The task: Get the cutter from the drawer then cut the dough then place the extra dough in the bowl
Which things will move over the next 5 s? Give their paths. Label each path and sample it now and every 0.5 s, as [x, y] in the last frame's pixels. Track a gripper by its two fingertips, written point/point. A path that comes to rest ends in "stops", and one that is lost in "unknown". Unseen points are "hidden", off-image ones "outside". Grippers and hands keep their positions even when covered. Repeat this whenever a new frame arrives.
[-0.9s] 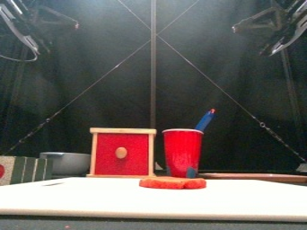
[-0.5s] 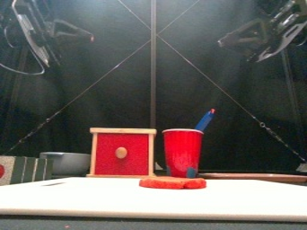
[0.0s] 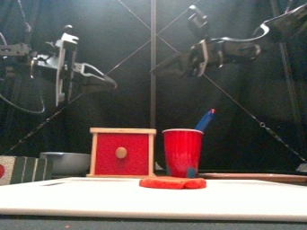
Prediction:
red drawer with wooden knob: [122, 154] [122, 154] [122, 154] [122, 154] [122, 154] [122, 154] [121, 154] [120, 154] [119, 154] [116, 153] [114, 153]
left gripper: [116, 85]/[115, 88] [120, 114]/[119, 118] [124, 130]/[118, 140] [126, 139]/[117, 156] [134, 150]/[124, 165] [131, 152]/[121, 165] [129, 151]/[119, 163] [127, 150]/[118, 161] [125, 150]/[116, 160] [123, 149]/[114, 161] [122, 149]/[112, 161]
right gripper: [151, 71]/[153, 73] [125, 111]/[127, 113] [114, 128]/[116, 130] [113, 129]/[115, 130] [113, 129]/[115, 130] [113, 129]/[115, 130] [111, 128]/[113, 130] [110, 128]/[112, 129] stops

